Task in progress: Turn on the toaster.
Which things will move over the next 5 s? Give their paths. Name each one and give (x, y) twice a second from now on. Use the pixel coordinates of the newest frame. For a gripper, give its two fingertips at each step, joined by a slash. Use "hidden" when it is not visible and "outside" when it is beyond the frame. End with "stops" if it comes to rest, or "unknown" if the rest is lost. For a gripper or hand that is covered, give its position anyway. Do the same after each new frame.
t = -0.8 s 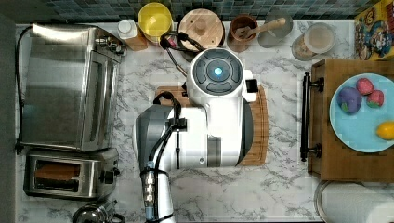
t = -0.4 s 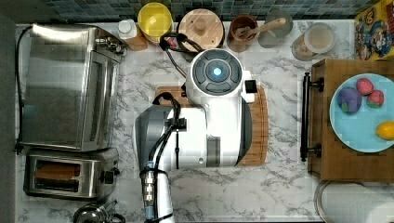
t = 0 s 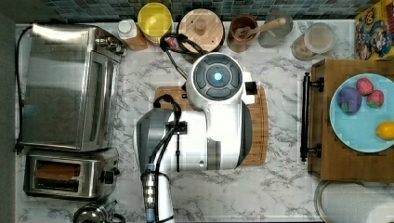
gripper: (209, 105)/(204, 101) (184, 107)/(179, 104) (153, 127)/(147, 125) (128, 153)/(121, 153) (125, 167)/(119, 167) (120, 175)/(114, 175) (102, 180)/(96, 180) (102, 184)/(96, 184) (110, 176)/(104, 175) (112, 178)/(107, 177) (114, 174)/(109, 173)

